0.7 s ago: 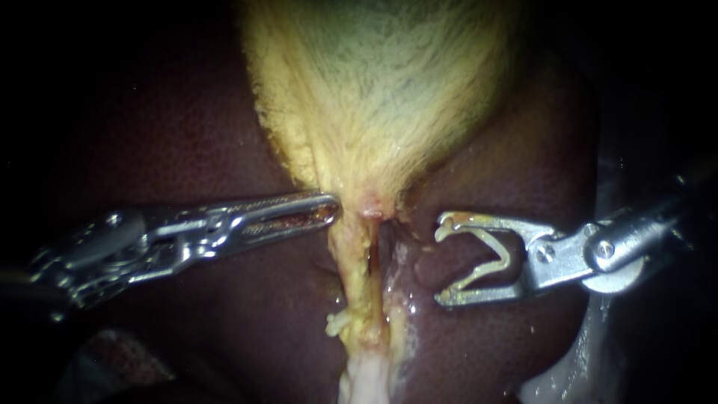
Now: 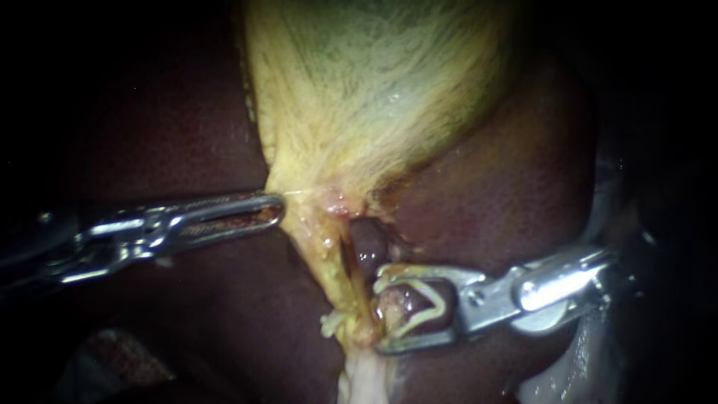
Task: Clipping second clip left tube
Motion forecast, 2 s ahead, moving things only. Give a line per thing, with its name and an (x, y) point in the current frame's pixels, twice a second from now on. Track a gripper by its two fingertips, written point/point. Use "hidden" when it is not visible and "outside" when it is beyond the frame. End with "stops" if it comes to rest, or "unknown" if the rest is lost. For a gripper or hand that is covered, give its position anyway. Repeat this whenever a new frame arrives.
white plastic surgical clip: (409, 306) (359, 303) (344, 310) (329, 316) (333, 323)
left gripper: (282, 203)/(283, 214) (278, 209)/(279, 221) (291, 209)/(292, 221) (303, 209)/(304, 221) (306, 211)/(307, 223)
right gripper: (379, 272)/(377, 348) (334, 269)/(333, 340) (317, 280)/(317, 346) (301, 291)/(302, 352) (305, 316)/(305, 329)

